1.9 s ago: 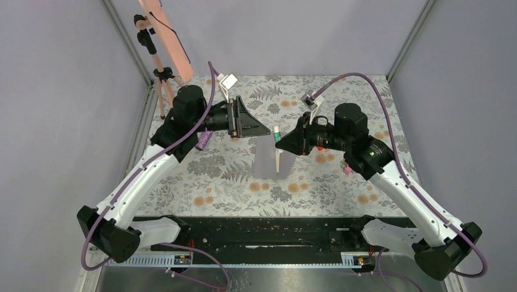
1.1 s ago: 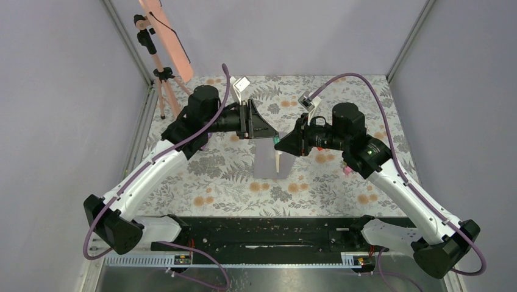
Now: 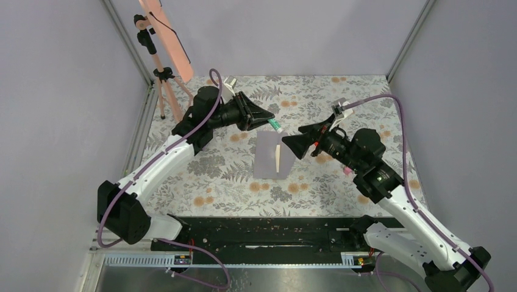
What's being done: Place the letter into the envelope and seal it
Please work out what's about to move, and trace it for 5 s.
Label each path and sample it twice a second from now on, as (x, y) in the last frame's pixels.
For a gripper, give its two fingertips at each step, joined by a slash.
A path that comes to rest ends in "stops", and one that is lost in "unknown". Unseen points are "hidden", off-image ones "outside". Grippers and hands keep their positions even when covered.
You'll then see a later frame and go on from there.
green and white glue stick: (275, 124) (274, 119) (272, 117) (272, 115) (271, 114) (271, 114) (271, 113) (271, 113) (271, 112) (300, 133) hidden
robot's left gripper: (272, 118)/(274, 116) (273, 116)/(274, 113) (273, 115)/(274, 112) (273, 115)/(274, 112) (273, 114)/(274, 111) (273, 113)/(273, 110) (273, 113)/(273, 109) (273, 113)/(273, 109) (272, 113)/(273, 109) (266, 137)/(274, 123) (261, 136)/(275, 129)
robot's right gripper: (283, 137)/(298, 128) (277, 118)/(288, 116) (272, 117)/(279, 117) (270, 115)/(275, 116) (269, 115)/(273, 116) (269, 114)/(272, 114) (269, 114)/(273, 114) (268, 113)/(273, 114) (270, 113)/(272, 114) (298, 133)/(301, 134) (306, 154)/(309, 154)

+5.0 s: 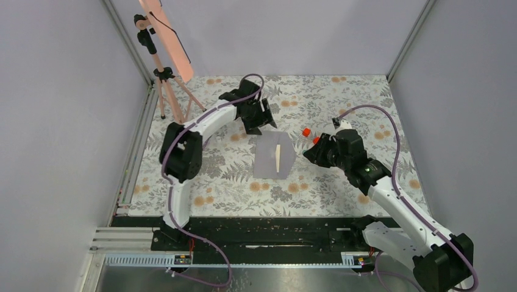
grey envelope: (273, 156) (273, 156) (283, 161) (293, 167) stops
cream letter: (271, 157) (271, 157) (283, 162) (295, 167) stops
robot's left gripper: (261, 133)/(275, 126) (261, 126)/(272, 121) (252, 151)/(264, 147) (268, 177)/(279, 173) (275, 158)/(286, 153) (267, 168)/(277, 163) (267, 168)/(277, 163) (271, 162)/(279, 156) (275, 159)/(282, 153) (275, 160)/(281, 154) (273, 163)/(280, 157)
robot's right gripper: (305, 154)/(309, 154) (305, 155)/(309, 156) (304, 157)/(307, 158) (305, 157)/(308, 158) (305, 159)/(309, 160) (295, 166)/(299, 167) (293, 166)/(297, 166) stops

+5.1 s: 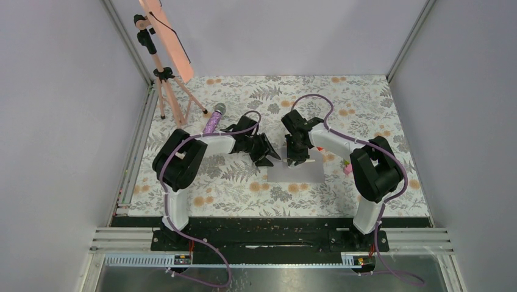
green and white glue stick: (293, 163) (301, 162) (297, 161) (298, 162) (303, 162) (294, 164) (300, 162) (301, 163) (303, 164) (306, 164) (295, 163)
robot's right gripper: (290, 164)/(294, 164) (298, 163)/(302, 163) (294, 163)/(297, 163) (297, 164)/(301, 164) (299, 164)/(303, 164) (294, 165)/(298, 164) (297, 164)/(300, 164) (299, 165)/(302, 165) (290, 164)/(294, 164) (304, 165)/(308, 165) (288, 164)/(292, 163)

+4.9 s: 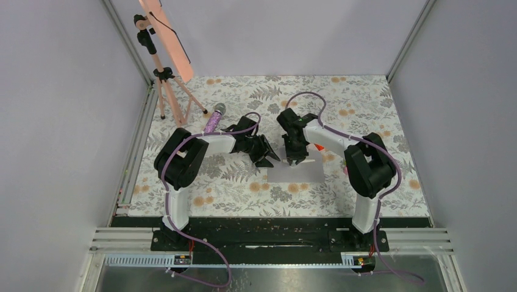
robot's left gripper: (273, 166)/(279, 160) (273, 166)/(279, 161) (273, 166)/(279, 161) (273, 166)/(279, 161) (270, 169)/(276, 163) (269, 165)/(276, 160) (273, 153)/(280, 149) (270, 159)/(277, 154) stops
robot's right gripper: (292, 164)/(296, 163) (300, 163)/(304, 163) (305, 155)/(309, 155) (311, 149)/(315, 149) (330, 147)/(333, 149) (337, 130)/(340, 132) (340, 143)/(343, 145) (341, 137)/(343, 140) (335, 137)/(336, 140) (332, 141)/(335, 147) (331, 135)/(336, 142)

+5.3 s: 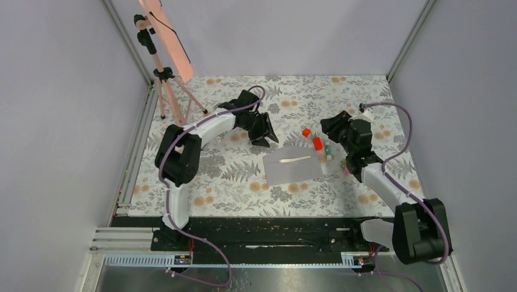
grey envelope: (292, 165) (292, 165) (292, 165) (291, 165) (288, 165) (284, 165) (283, 167) (282, 168) stops
cream letter: (295, 166) (295, 166) (294, 166) (293, 166) (291, 166) (287, 166) (285, 167) stops
robot's left gripper: (270, 146)/(278, 142) (270, 144)/(278, 140) (269, 146)/(278, 142) (276, 151)/(284, 148) (277, 155)/(285, 150) (264, 147)/(275, 145) (259, 158)/(269, 155) (258, 176)/(268, 172) (251, 153)/(261, 148) (261, 155)/(271, 150) (264, 157)/(275, 153)
robot's right gripper: (322, 121)/(328, 125) (322, 163)/(322, 163) (318, 162)/(318, 162) (314, 165)/(314, 165) (313, 165)/(313, 165) (305, 166)/(305, 166) (308, 155)/(320, 161) (301, 170)/(310, 180) (297, 163)/(304, 168) (295, 162)/(301, 167) (294, 160)/(300, 165)

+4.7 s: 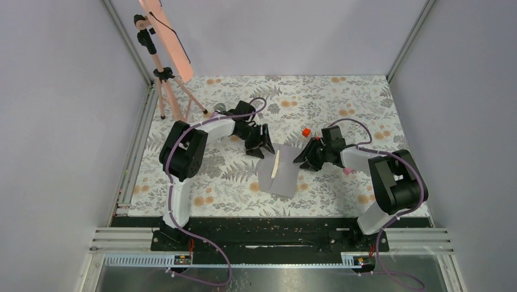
robot's left gripper: (264, 157)/(274, 153) (262, 150)/(272, 147) (259, 148)/(270, 146) (261, 149)/(271, 147) (263, 151)/(273, 148) (266, 153)/(275, 149) (272, 157)/(281, 152) (279, 162)/(288, 157) stops
robot's right gripper: (294, 161)/(300, 166) (293, 160)/(300, 165) (298, 159)/(302, 162) (295, 162)/(295, 162) (295, 162)/(295, 162) (295, 162)/(295, 162) (294, 161)/(294, 161) (294, 161)/(294, 161) (294, 165)/(294, 165) (280, 166)/(280, 166) (281, 168)/(281, 168)

